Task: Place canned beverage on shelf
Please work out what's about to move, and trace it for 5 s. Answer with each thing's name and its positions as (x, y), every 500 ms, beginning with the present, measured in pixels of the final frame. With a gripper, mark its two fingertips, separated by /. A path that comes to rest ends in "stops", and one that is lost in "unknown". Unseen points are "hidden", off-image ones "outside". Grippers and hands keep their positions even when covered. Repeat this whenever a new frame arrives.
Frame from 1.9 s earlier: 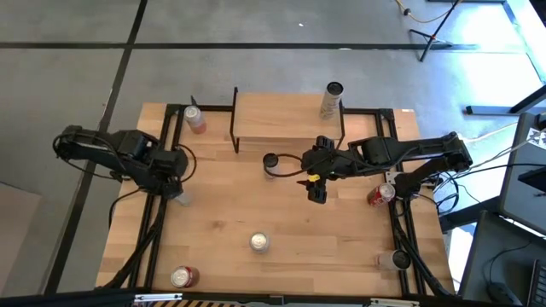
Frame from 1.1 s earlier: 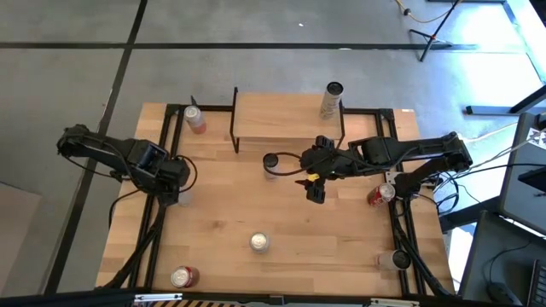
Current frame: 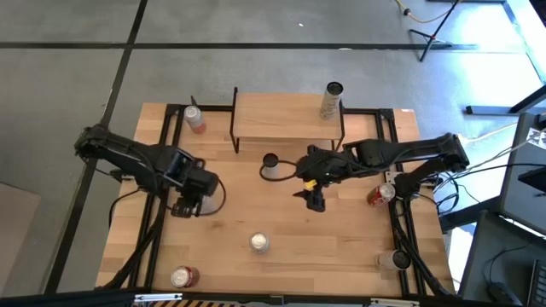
slim white can with black top: (203, 202) hidden hidden (216, 223) (216, 223) (216, 223) (216, 223) (216, 222) (215, 221) (211, 220) (209, 217)
robot's left gripper: (199, 191)/(196, 204) (216, 209)/(205, 218) (223, 216)/(208, 227) (219, 212)/(211, 232) (197, 223)/(202, 241) (197, 222)/(206, 237) (200, 220)/(208, 235) (204, 214)/(213, 229) (204, 214)/(214, 228) (198, 214)/(207, 229) (187, 208)/(198, 223)
robot's right gripper: (293, 194)/(294, 176) (275, 214)/(276, 195) (271, 216)/(274, 198) (268, 213)/(271, 196) (247, 220)/(250, 202) (228, 210)/(234, 193) (219, 203)/(225, 187) (218, 204)/(224, 188) (219, 208)/(225, 192) (214, 212)/(219, 195) (220, 221)/(224, 203)

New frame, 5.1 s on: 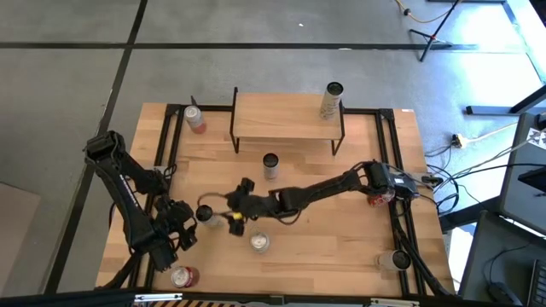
slim white can with black top: (209, 217) (211, 217) (214, 218) (214, 220) (213, 222) (213, 225) (213, 226) (214, 226) (216, 226) stops
robot's left gripper: (185, 208)/(196, 222) (190, 198)/(201, 211) (193, 197)/(204, 210) (183, 200)/(195, 212) (199, 226)/(208, 241) (194, 213)/(204, 228) (191, 216)/(200, 231) (193, 216)/(202, 231) (196, 214)/(206, 229) stops
robot's right gripper: (220, 213)/(225, 196) (215, 201)/(221, 185) (216, 206)/(221, 190) (219, 216)/(224, 199) (218, 212)/(223, 196) (219, 223)/(224, 206) (223, 227)/(226, 209) (209, 224)/(212, 206) (209, 230)/(211, 212) stops

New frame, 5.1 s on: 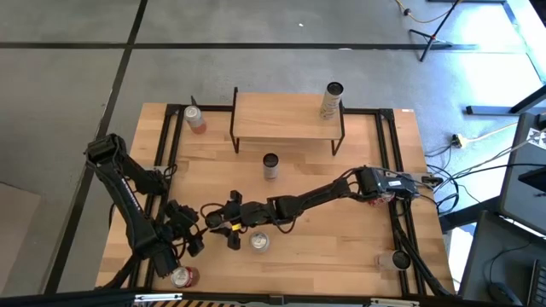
slim white can with black top: (218, 223) (226, 221) (259, 206) (313, 172) (341, 143) (335, 131) (331, 121) (332, 118) stops
robot's left gripper: (198, 213)/(208, 228) (194, 220)/(202, 237) (205, 222)/(211, 242) (228, 178)/(238, 196) (239, 166)/(248, 184) (246, 155)/(255, 173) (246, 154)/(255, 173) stops
robot's right gripper: (211, 228)/(213, 215) (216, 224)/(218, 210) (246, 215)/(245, 198) (321, 176)/(321, 159) (335, 146)/(336, 133) (327, 127)/(329, 116) (327, 119)/(329, 108) (327, 116)/(330, 105) (327, 116)/(331, 103) (328, 112)/(333, 97) (337, 107)/(341, 93)

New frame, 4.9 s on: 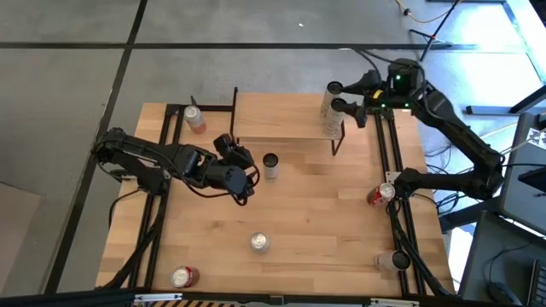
robot's left gripper: (250, 152)/(258, 170) (252, 159)/(260, 178) (242, 176)/(247, 195) (246, 170)/(253, 187) (264, 157)/(274, 171) (270, 155)/(281, 167) (269, 153)/(280, 166) (273, 155)/(284, 169) (268, 155)/(280, 167) (268, 159)/(279, 171) (272, 161)/(280, 170)
robot's right gripper: (335, 105)/(340, 90) (324, 145)/(324, 128) (303, 183)/(301, 165) (287, 181)/(291, 164) (305, 180)/(306, 162) (313, 176)/(313, 158) (311, 172)/(312, 154) (311, 171)/(312, 152) (311, 171)/(312, 153) (309, 171)/(310, 152) (306, 175)/(307, 156)

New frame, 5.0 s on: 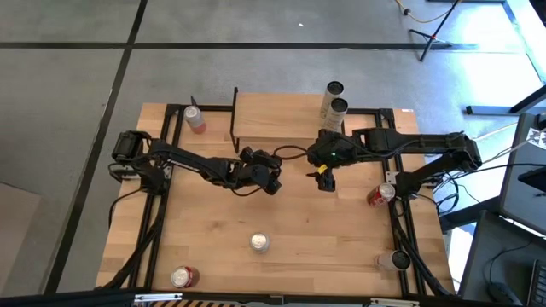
slim white can with black top: (274, 169) (283, 177) (282, 182) (281, 188) (281, 188) (281, 188) (281, 188) (282, 186) (282, 161) (305, 104) (307, 103)
robot's left gripper: (272, 161)/(280, 170) (284, 169)/(287, 180) (289, 181)/(288, 193) (288, 177)/(288, 194) (274, 170)/(276, 188) (248, 181)/(251, 199) (247, 182)/(250, 199) (250, 179)/(254, 197) (244, 165)/(248, 182) (245, 162)/(249, 180) (244, 158)/(249, 176)
robot's right gripper: (306, 175)/(307, 156) (308, 182)/(307, 164) (298, 191)/(297, 174) (297, 190)/(297, 173) (294, 190)/(293, 172) (278, 190)/(278, 173) (278, 192)/(279, 175) (281, 187)/(281, 175) (281, 161)/(282, 148) (301, 104)/(306, 92) (304, 100)/(308, 91)

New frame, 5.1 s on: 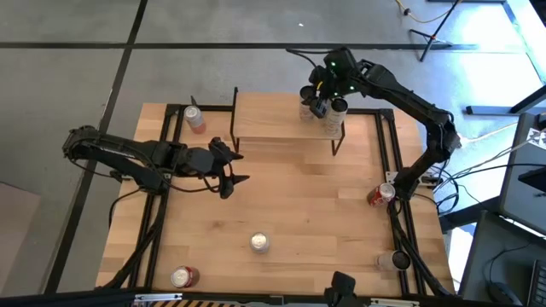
robot's left gripper: (244, 158)/(250, 176) (244, 156)/(250, 174) (244, 156)/(250, 174) (244, 157)/(250, 175) (245, 162)/(249, 181) (245, 170)/(246, 189) (248, 204)/(248, 222) (258, 225)/(259, 245) (260, 231)/(262, 251) (260, 229)/(262, 248) (257, 219)/(258, 237)
robot's right gripper: (304, 101)/(308, 91) (303, 103)/(309, 88) (303, 96)/(310, 80) (299, 98)/(305, 79) (284, 140)/(286, 120) (280, 181)/(281, 162) (291, 223)/(289, 201) (303, 241)/(303, 219) (307, 247)/(307, 224) (305, 243)/(306, 220) (317, 243)/(319, 220)

